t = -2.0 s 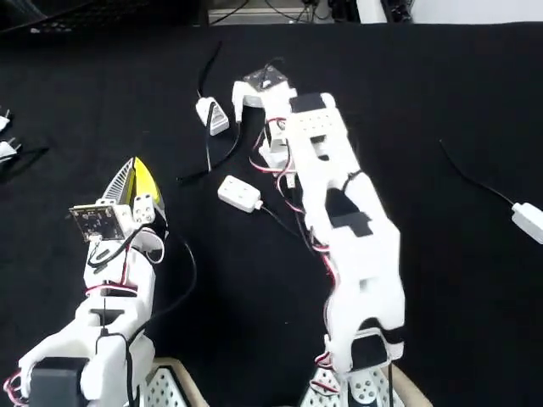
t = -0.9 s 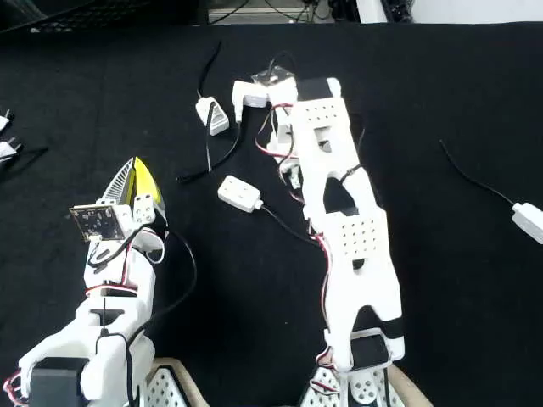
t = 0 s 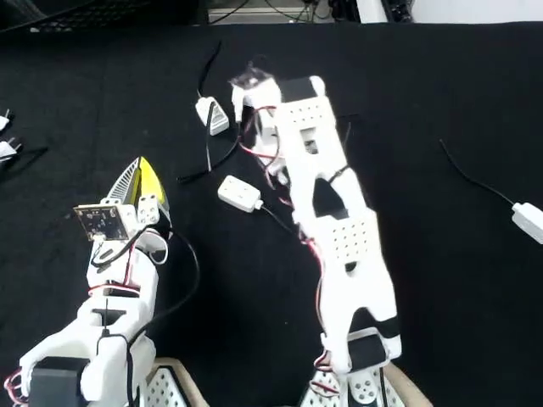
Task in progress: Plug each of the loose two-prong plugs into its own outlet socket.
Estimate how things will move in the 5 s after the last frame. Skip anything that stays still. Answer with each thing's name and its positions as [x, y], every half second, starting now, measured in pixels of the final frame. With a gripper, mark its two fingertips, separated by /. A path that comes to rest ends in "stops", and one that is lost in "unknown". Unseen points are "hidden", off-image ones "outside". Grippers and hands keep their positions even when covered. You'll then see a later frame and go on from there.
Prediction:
left gripper: [139, 157]/[143, 157] [171, 156]/[175, 156] [215, 154]/[220, 155] [225, 165]/[230, 166] [227, 170]/[231, 171] [226, 174]/[231, 175] [219, 174]/[225, 176] [212, 174]/[219, 176] [205, 174]/[214, 177] [183, 169]/[190, 171] [161, 165]/[166, 165]
right gripper: [280, 179]/[295, 171] [249, 176]/[262, 167] [243, 185]/[255, 175] [236, 188]/[248, 177] [234, 184]/[246, 173] [233, 179]/[245, 169] [226, 183]/[238, 173] [219, 187]/[231, 177] [212, 191]/[224, 181] [221, 188]/[234, 178] [231, 185]/[243, 176]

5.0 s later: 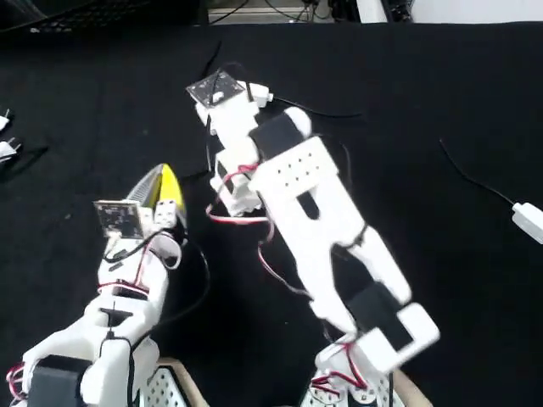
left gripper: [161, 165]/[166, 165] [145, 174]/[149, 173] [136, 179]/[139, 178] [137, 179]/[140, 178] [137, 179]/[140, 178] [138, 179]/[142, 178] [139, 179]/[143, 178] [139, 179]/[143, 178] [139, 179]/[143, 178] [157, 175]/[161, 174] [181, 174]/[186, 174]
right gripper: [231, 185]/[243, 176] [234, 184]/[248, 177] [236, 183]/[251, 177] [235, 183]/[250, 177] [228, 188]/[243, 181] [232, 187]/[248, 180] [235, 187]/[250, 180] [235, 186]/[250, 179] [236, 182]/[251, 175] [225, 188]/[238, 179] [214, 196]/[226, 185]

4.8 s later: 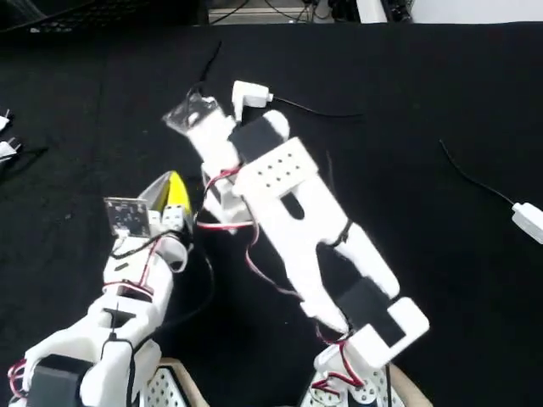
white two-prong plug with black cord: hidden hidden [272, 256] [272, 256] [272, 256] [273, 256] [274, 257] [276, 257] [272, 262] [269, 265] [276, 241]
left gripper: [170, 172]/[175, 171] [198, 176]/[204, 179] [206, 182]/[211, 186] [181, 179]/[186, 182] [143, 173]/[147, 173] stops
right gripper: [216, 192]/[228, 182] [210, 200]/[221, 189] [219, 189]/[237, 173] [239, 213]/[254, 195] [262, 256]/[270, 235] [267, 269]/[273, 247] [273, 268]/[277, 248] [277, 266]/[281, 249] [272, 270]/[276, 255] [268, 273]/[272, 257] [274, 249]/[280, 233]

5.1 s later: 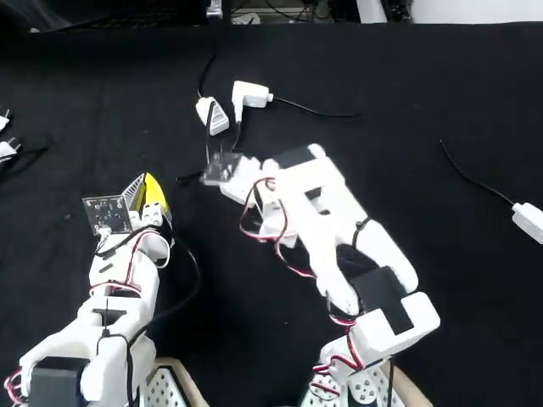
white two-prong plug with black cord: [278, 235] hidden hidden hidden [259, 263] [267, 264] [270, 264] [269, 263] [267, 261] [265, 255] [262, 255]
left gripper: [144, 173]/[148, 173] [165, 176]/[186, 178] [181, 178]/[194, 181] [192, 182]/[200, 185] [177, 185]/[191, 188] [160, 179]/[167, 180] [154, 177]/[157, 176] stops
right gripper: [276, 242]/[282, 227] [227, 232]/[237, 220] [221, 224]/[231, 212] [219, 222]/[230, 210] [234, 248]/[251, 231] [255, 265]/[273, 247] [263, 271]/[282, 253] [262, 269]/[278, 253] [262, 266]/[275, 254] [260, 260]/[273, 249] [257, 260]/[268, 249]

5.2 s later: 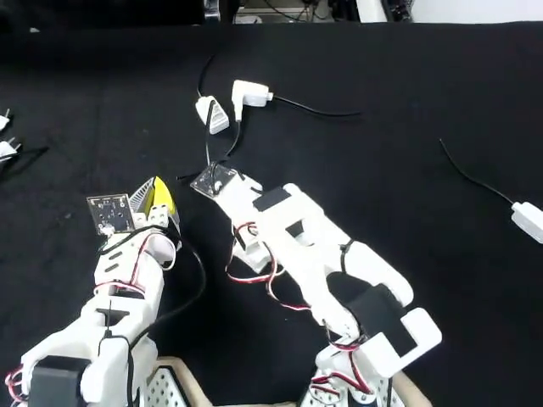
white two-prong plug with black cord: [260, 257] [263, 253] [256, 247] hidden hidden hidden hidden hidden hidden hidden [239, 175]
left gripper: [154, 177]/[157, 176] [154, 177]/[158, 176] [157, 177]/[163, 176] [179, 181]/[193, 183] [201, 185]/[218, 192] [206, 185]/[221, 192] [211, 186]/[224, 192] [193, 183]/[203, 187] [169, 181]/[176, 181] [157, 179]/[160, 178] [157, 179]/[160, 178]
right gripper: [255, 262]/[266, 251] [258, 258]/[270, 247] [244, 248]/[256, 237] [218, 230]/[228, 218] [209, 215]/[219, 203] [211, 208]/[221, 197] [213, 201]/[223, 190] [216, 191]/[227, 181] [220, 180]/[231, 170] [233, 172]/[246, 162] [233, 180]/[246, 170]

